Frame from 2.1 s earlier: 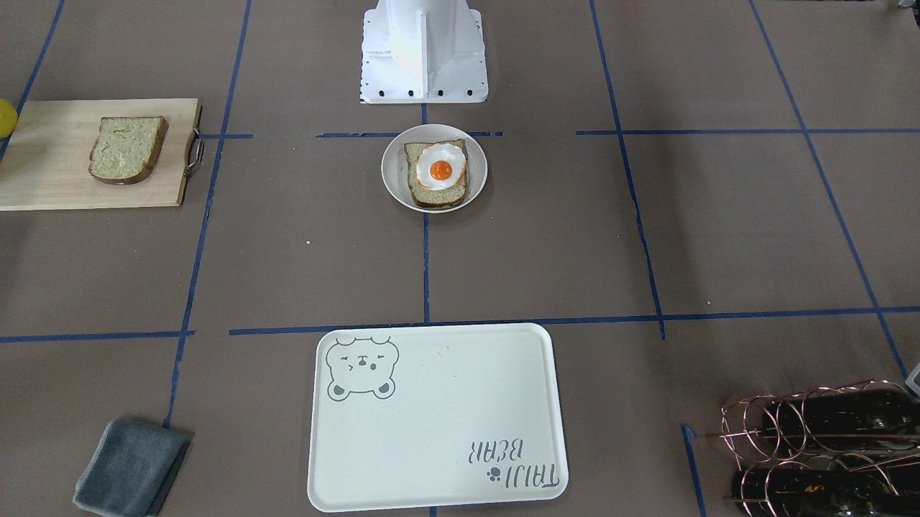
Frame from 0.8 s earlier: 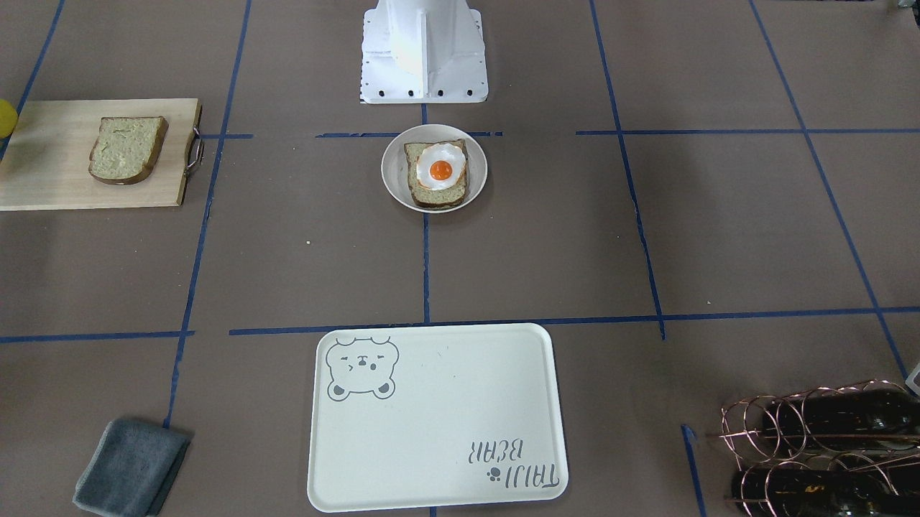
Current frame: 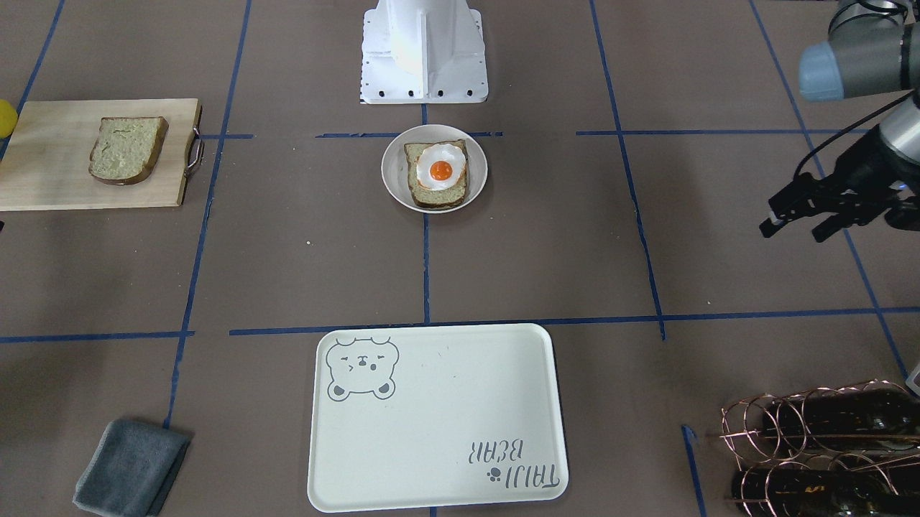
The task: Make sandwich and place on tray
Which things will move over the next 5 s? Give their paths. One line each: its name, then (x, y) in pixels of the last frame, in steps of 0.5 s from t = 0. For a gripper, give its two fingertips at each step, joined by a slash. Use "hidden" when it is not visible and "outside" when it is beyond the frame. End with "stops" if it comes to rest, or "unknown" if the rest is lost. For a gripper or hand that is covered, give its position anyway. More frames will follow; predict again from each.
plain bread slice: (128, 149) (128, 149) (128, 149) (127, 149) (125, 148) (126, 147) (128, 147) (133, 146) (138, 145) (150, 145) (222, 153)
robot's left gripper: (761, 234)/(714, 231) (658, 212)/(615, 212) (606, 202)/(563, 203) (599, 202)/(556, 204) stops
robot's right gripper: (29, 223)/outside (78, 178)/(29, 179) (112, 152)/(66, 153) (113, 151)/(75, 152) (109, 151)/(80, 153) (113, 149)/(86, 152) (112, 149)/(89, 151) (104, 150)/(99, 151) (112, 147)/(107, 148) (121, 141)/(118, 142) (192, 159)/(189, 160)

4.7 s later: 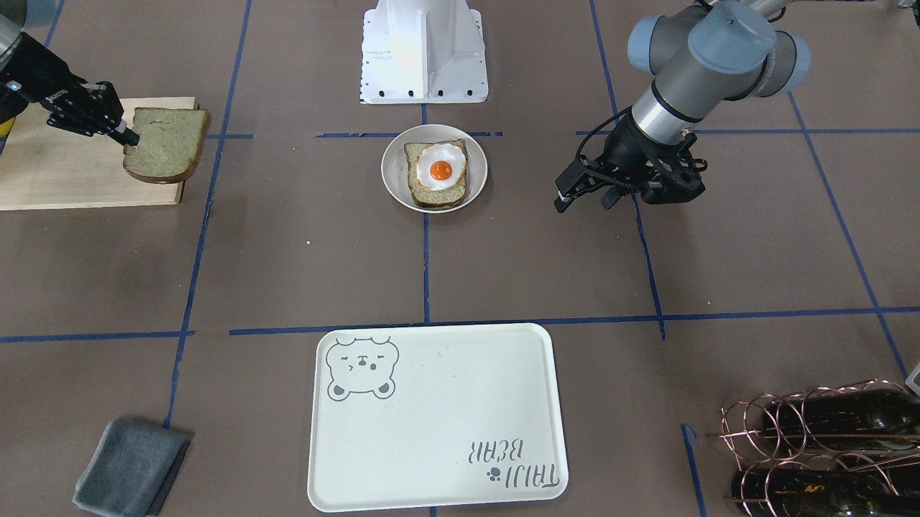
plain bread slice: (165, 145) (254, 158) (337, 161) (416, 160) (442, 163) stops
robot's left gripper: (600, 205)/(558, 208) (601, 207)/(558, 210) (601, 208)/(559, 212) (602, 210)/(560, 214) (602, 214)/(561, 218) (593, 215)/(552, 218) (551, 196)/(511, 198) (510, 179)/(483, 180) (496, 171)/(476, 171) (488, 164)/(470, 164) (484, 164)/(471, 164)
robot's right gripper: (135, 144)/(133, 145) (238, 165)/(236, 166) (366, 156)/(362, 157) (416, 154)/(412, 155) (420, 164)/(417, 165) (426, 164)/(406, 170) (414, 161)/(367, 172) (357, 181)/(305, 185) (325, 189)/(271, 193) (310, 187)/(255, 192) (308, 186)/(254, 191)

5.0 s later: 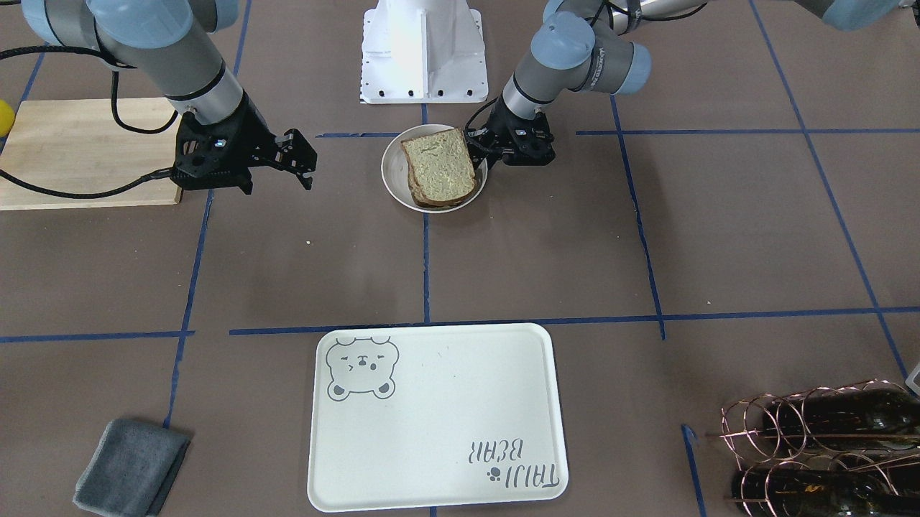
plain bread slice: (440, 165) (432, 161) (426, 163) (421, 176) (432, 255) (443, 337) (449, 380) (449, 385) stops
round white plate: (434, 168) (427, 164) (420, 165) (411, 178) (422, 258) (434, 340) (440, 385) (441, 390) (442, 396) stops
bread slice with egg topping: (437, 174) (430, 169) (423, 171) (417, 183) (428, 263) (439, 344) (444, 387) (445, 393) (445, 398) stops
robot's left gripper: (485, 164)/(471, 164) (477, 161)/(475, 161) (465, 144)/(463, 144) (459, 162)/(457, 162) (461, 229)/(460, 230) (472, 310)/(471, 311) (480, 345)/(479, 346) (478, 348)/(476, 350) (512, 332)/(482, 354) (565, 277)/(524, 294) (673, 230)/(620, 237)
robot's right gripper: (309, 186)/(254, 191) (306, 187)/(251, 191) (292, 187)/(237, 191) (232, 182)/(175, 189) (162, 179)/(101, 188) (115, 181)/(52, 191) (102, 183)/(38, 193) (99, 184)/(36, 194) (97, 185)/(33, 194) (58, 191)/outside outside

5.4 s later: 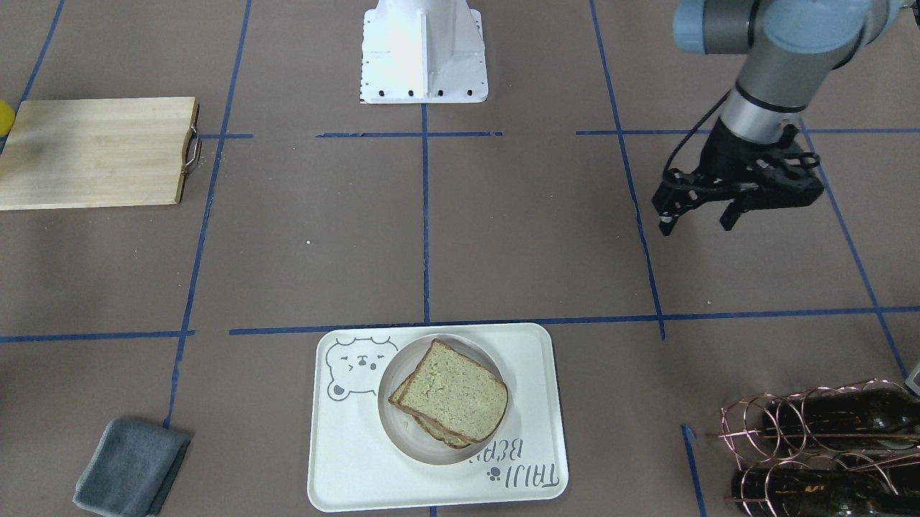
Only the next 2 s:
robot's left gripper: (789, 224)/(729, 225) outside/(891, 192) outside outside outside

